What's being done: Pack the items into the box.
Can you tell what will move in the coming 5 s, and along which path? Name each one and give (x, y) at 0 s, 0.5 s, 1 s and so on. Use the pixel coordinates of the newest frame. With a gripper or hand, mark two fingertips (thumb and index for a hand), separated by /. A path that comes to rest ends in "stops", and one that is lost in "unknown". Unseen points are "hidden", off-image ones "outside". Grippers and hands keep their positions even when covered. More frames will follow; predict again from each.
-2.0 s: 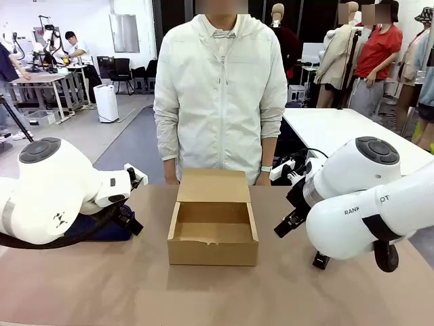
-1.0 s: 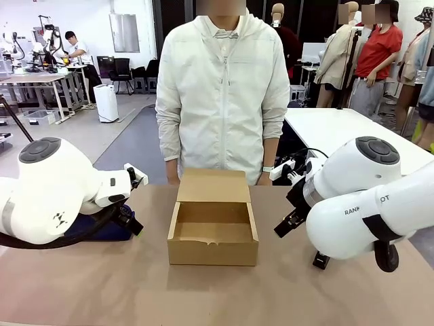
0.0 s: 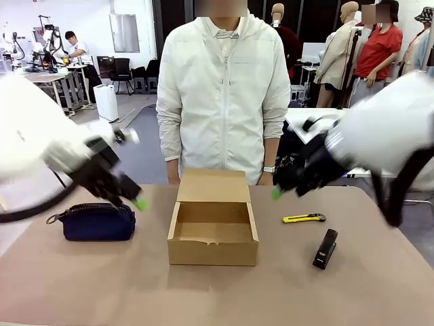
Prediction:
hand on the left: (180, 188)/(176, 195) (180, 188)/(176, 195) (182, 185)/(178, 193) (179, 186)/(175, 193) (176, 186)/(172, 193) (172, 185)/(168, 193) (172, 186)/(169, 194) (178, 186)/(174, 194) stops
hand on the right: (258, 188)/(262, 196) (260, 186)/(263, 194) (258, 167)/(256, 177) (266, 176)/(275, 188) (275, 184)/(294, 200) (275, 184)/(296, 200) (275, 183)/(296, 198) (260, 170)/(261, 179) (259, 180)/(262, 188) (258, 184)/(261, 191) (257, 184)/(260, 192)
robot's left gripper: (145, 209)/(123, 206) (14, 120)/(7, 145) outside outside stops
robot's right gripper: (297, 196)/(273, 197) (416, 150)/(404, 123) outside outside outside outside (382, 179)/(354, 166) (350, 187)/(322, 185) (347, 189)/(320, 187) (323, 204)/(298, 206) (316, 206)/(293, 208)

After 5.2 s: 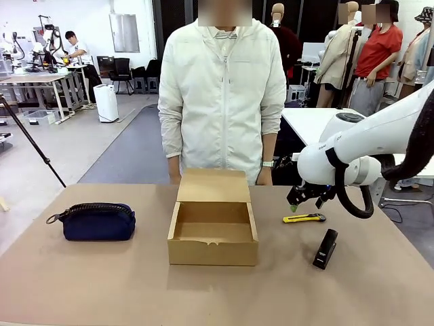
yellow utility knife: (304, 218) (304, 218) (304, 218) (304, 218) (304, 218) (304, 218) (304, 218) (305, 217) (306, 213) (310, 206) (329, 197)
robot's right gripper: (317, 207)/(293, 209) (308, 202)/(291, 211) (307, 205)/(311, 222) (307, 204)/(313, 222) (300, 207)/(308, 225) (298, 209)/(306, 227) (298, 212)/(306, 227) (300, 217)/(304, 223) (301, 218)/(303, 222) (304, 201)/(306, 205) (326, 195)/(330, 200)

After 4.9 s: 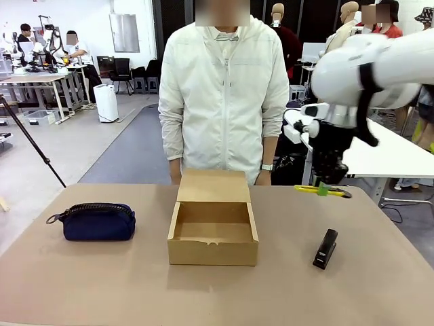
yellow utility knife: (323, 191) (348, 216) (342, 209) (258, 192) (204, 209) (213, 231) (213, 242) stops
robot's right gripper: (317, 190)/(321, 195) (341, 214)/(346, 220) (333, 206)/(338, 213) (244, 189)/(246, 195) (201, 210)/(202, 215) (210, 231)/(211, 236) (212, 231)/(213, 238) (214, 222)/(215, 237) (220, 197)/(222, 214) (303, 160)/(306, 160) outside

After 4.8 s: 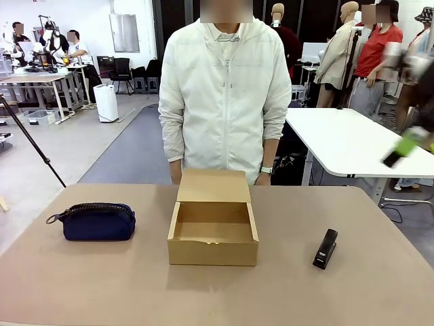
hand on the left: (181, 188)/(178, 196) (182, 189)/(179, 196) (180, 189)/(176, 197) (172, 190)/(168, 197) (167, 190)/(163, 197) (166, 189)/(162, 197) (170, 189)/(166, 196) (179, 189)/(175, 196) (184, 187)/(181, 195) (189, 186)/(185, 194) (190, 185)/(186, 193)
hand on the right: (255, 187)/(258, 194) (257, 186)/(260, 194) (254, 170)/(250, 175) (277, 188)/(293, 199) (289, 201)/(316, 215) (290, 203)/(317, 217) (294, 202)/(319, 216) (287, 192)/(305, 205) (267, 173)/(267, 182) (266, 182)/(268, 191) (262, 187)/(265, 196)
robot's right gripper: (401, 170)/(415, 154) outside outside outside outside outside (407, 202)/(387, 178) (379, 225)/(344, 228) (382, 229)/(348, 235) (359, 237)/(325, 236) (347, 240)/(314, 237)

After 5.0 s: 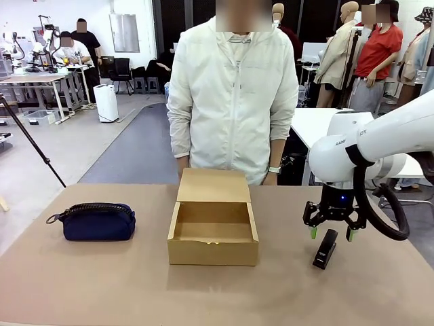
black stapler: (325, 249) (325, 249) (325, 249) (325, 249) (325, 249) (325, 249) (323, 248) (323, 248) (357, 200) (355, 208) (312, 185)
hand on the left: (190, 185)/(186, 193) (180, 186)/(175, 194) stops
hand on the right: (262, 187)/(265, 196) (252, 187)/(256, 195) stops
robot's right gripper: (347, 240)/(314, 237) (348, 240)/(315, 236) (340, 241)/(310, 226) (342, 249)/(312, 234) (340, 264)/(311, 249) (333, 260)/(313, 248) (329, 257)/(317, 251) (329, 256)/(317, 250) (362, 210)/(346, 206) (360, 216)/(345, 212) (314, 184)/(303, 183)

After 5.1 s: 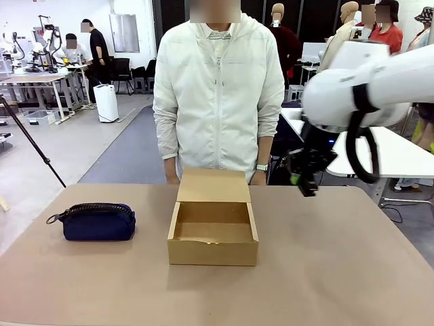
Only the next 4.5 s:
black stapler: (304, 180) (237, 177) (207, 195) (208, 220) (210, 225) (212, 235) stops
hand on the left: (179, 187)/(174, 194) (179, 187)/(174, 194) (180, 187)/(175, 194) (180, 187)/(176, 194) (181, 187)/(177, 194) (181, 187)/(178, 194) (182, 186)/(178, 193) (182, 185)/(179, 193) (185, 186)/(182, 193) (193, 183)/(190, 190)
hand on the right: (250, 185)/(254, 193) (250, 185)/(254, 193) (250, 185)/(254, 193) (252, 185)/(255, 193) (253, 185)/(257, 193) (254, 185)/(258, 193) (253, 186)/(257, 193) (254, 186)/(257, 194) (258, 188)/(261, 196) (264, 189)/(267, 197)
robot's right gripper: (298, 181)/(287, 181) (238, 180)/(233, 186) (204, 199)/(208, 207) (207, 226)/(208, 234) (210, 223)/(210, 232) (212, 215)/(212, 232) (222, 201)/(217, 218) (297, 163)/(282, 161) (386, 192)/(386, 171) (396, 209)/(403, 186)

